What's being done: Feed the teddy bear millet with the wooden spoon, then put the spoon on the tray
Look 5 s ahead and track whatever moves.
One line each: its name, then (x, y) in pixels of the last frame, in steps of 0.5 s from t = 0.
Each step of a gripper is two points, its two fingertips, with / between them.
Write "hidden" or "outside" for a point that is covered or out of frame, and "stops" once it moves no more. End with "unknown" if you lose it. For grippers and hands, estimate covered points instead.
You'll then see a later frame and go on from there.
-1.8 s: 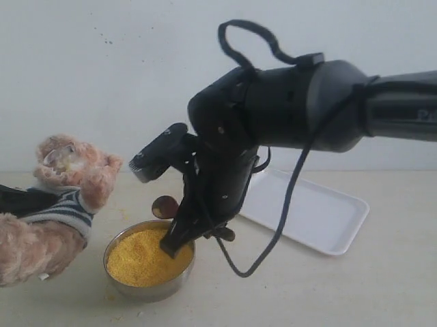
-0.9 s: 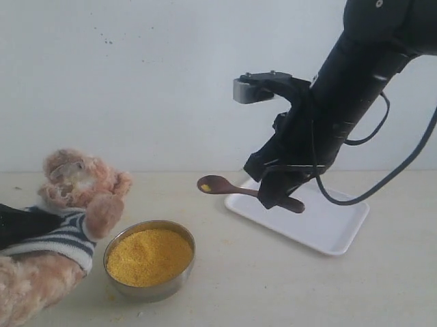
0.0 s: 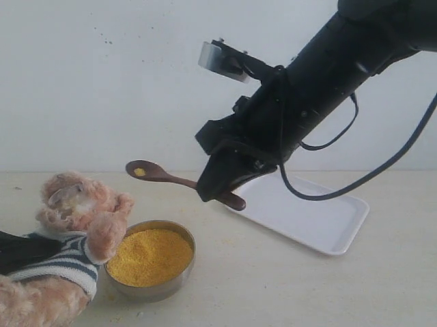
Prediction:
wooden spoon: (185, 185) (92, 157) (94, 178) (97, 198) (104, 207) (105, 201) (109, 196) (117, 192) hidden (96, 183) (94, 187)
robot's right gripper: (198, 194)/(208, 192) (103, 175)/(116, 171) (109, 202)/(120, 195) (114, 234)/(122, 223) (131, 228)/(137, 217) (121, 221)/(126, 208) (138, 211)/(142, 197) (146, 203)/(150, 190) (141, 200)/(144, 186) (145, 195)/(147, 181) (125, 219)/(130, 205)

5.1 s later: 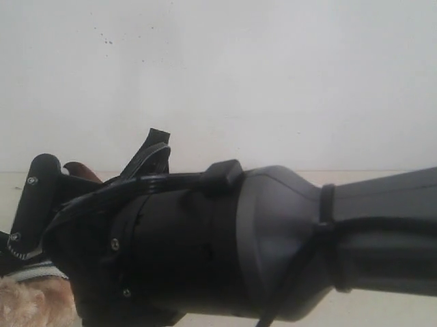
wooden spoon: (94, 188) hidden (253, 189) (263, 209) (274, 216) (289, 176) (297, 175) (294, 201) (295, 205) stops
robot's right gripper: (137, 211)/(141, 198) (150, 216)/(155, 202) (261, 206)/(269, 198) (269, 225)/(278, 218) (278, 232)/(287, 224) (278, 168)/(287, 164) (305, 179)/(313, 178) (295, 217)/(303, 215) (298, 216)/(306, 213) (299, 220)/(311, 216) (314, 174)/(315, 174)

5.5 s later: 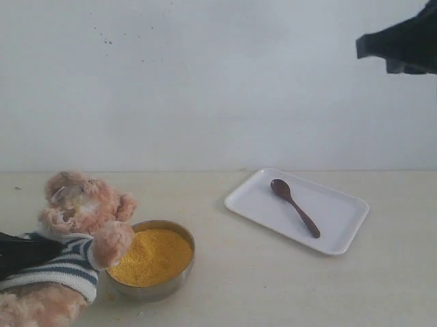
teddy bear in striped sweater: (61, 257) (61, 257) (61, 257) (61, 257) (61, 255) (60, 253) (60, 253) (60, 253) (56, 236) (54, 240) (52, 245)
robot's left gripper: (52, 270)/(62, 249) (52, 270)/(62, 249) (52, 270)/(62, 249) (52, 270)/(62, 249) (52, 270)/(61, 249) (52, 267)/(61, 245) (51, 267)/(61, 245) (51, 266)/(61, 245) (49, 240)/(59, 222) (40, 232)/(53, 216) (38, 248)/(52, 232)
robot's right gripper: (390, 69)/(391, 69) outside outside outside outside outside outside outside outside stops

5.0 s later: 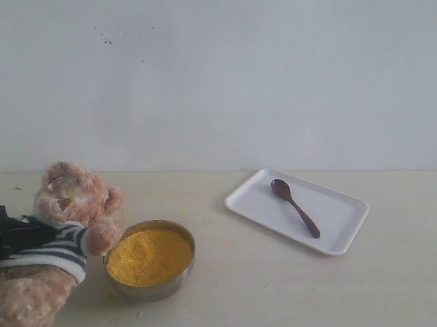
teddy bear in striped sweater: (52, 245) (53, 255) (53, 258) (54, 260) (55, 261) (54, 260) (52, 258) (52, 252) (52, 245) stops
robot's left gripper: (38, 248)/(52, 232) (37, 263)/(52, 246) (35, 268)/(50, 250) (36, 267)/(51, 250) (30, 273)/(59, 241) (7, 265)/(37, 227) outside/(31, 222) outside/(15, 163) outside outside outside

